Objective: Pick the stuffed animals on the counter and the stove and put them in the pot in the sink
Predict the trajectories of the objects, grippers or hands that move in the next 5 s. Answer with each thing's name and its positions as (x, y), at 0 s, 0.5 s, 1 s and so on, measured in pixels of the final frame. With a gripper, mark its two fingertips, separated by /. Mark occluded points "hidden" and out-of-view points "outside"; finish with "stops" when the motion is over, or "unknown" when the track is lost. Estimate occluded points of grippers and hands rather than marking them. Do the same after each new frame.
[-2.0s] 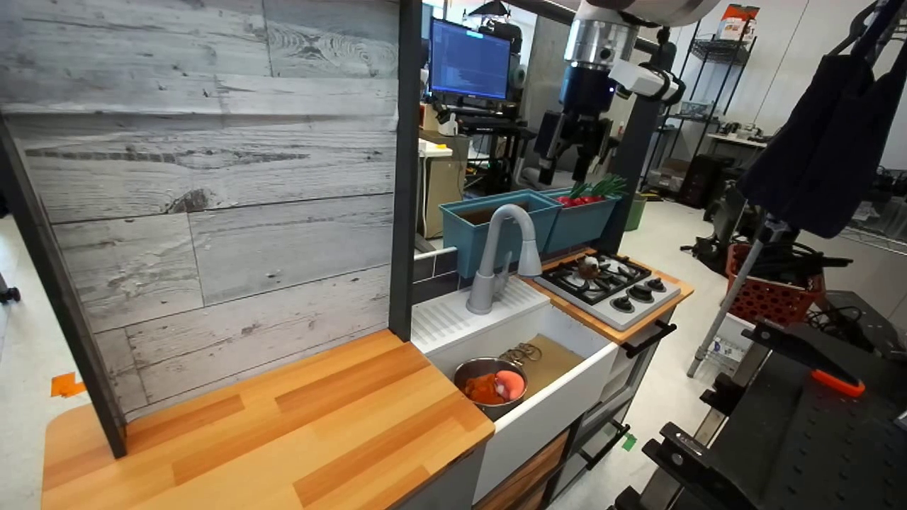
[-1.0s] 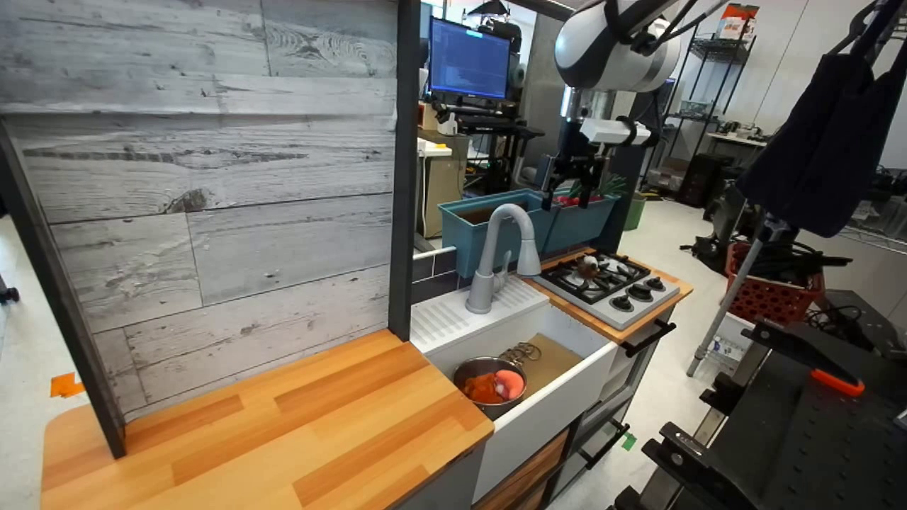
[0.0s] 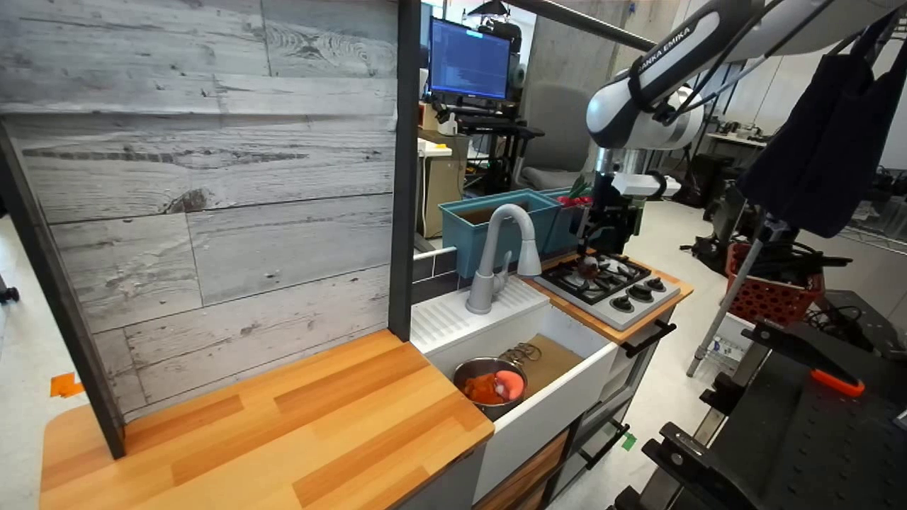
brown stuffed animal: (590, 268) (590, 268) (587, 268) (586, 269) (590, 264) (569, 265) (555, 279) (551, 311) (547, 343) (546, 372) (530, 364)
gripper: (618, 253)/(585, 255) (596, 256)/(564, 257) (590, 260)/(563, 261) (588, 262)/(579, 263) (588, 265)/(584, 265) (571, 242)/(567, 242) (552, 263)/(549, 264) (561, 294)/(559, 296) (541, 322)/(540, 326) (538, 358)/(537, 363) (523, 347)/(522, 352)

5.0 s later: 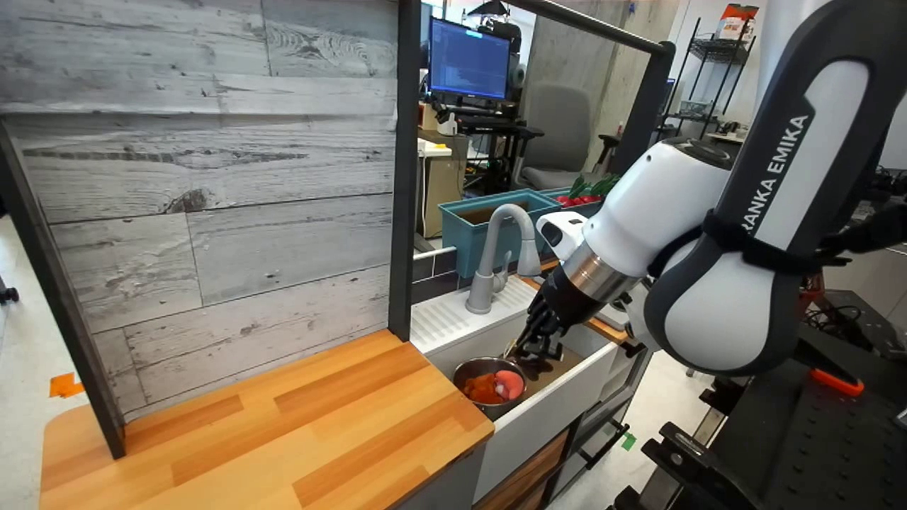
brown stuffed animal: (530, 364) (505, 348) (475, 373) stops
gripper: (523, 347)/(522, 352) (497, 331)/(496, 337) (494, 320)/(490, 342) (503, 296)/(493, 338) (530, 265)/(514, 301) (605, 233)/(596, 262) (618, 234)/(611, 264) (646, 306)/(646, 345) (623, 275)/(626, 324) (620, 188)/(625, 237) (621, 186)/(624, 233)

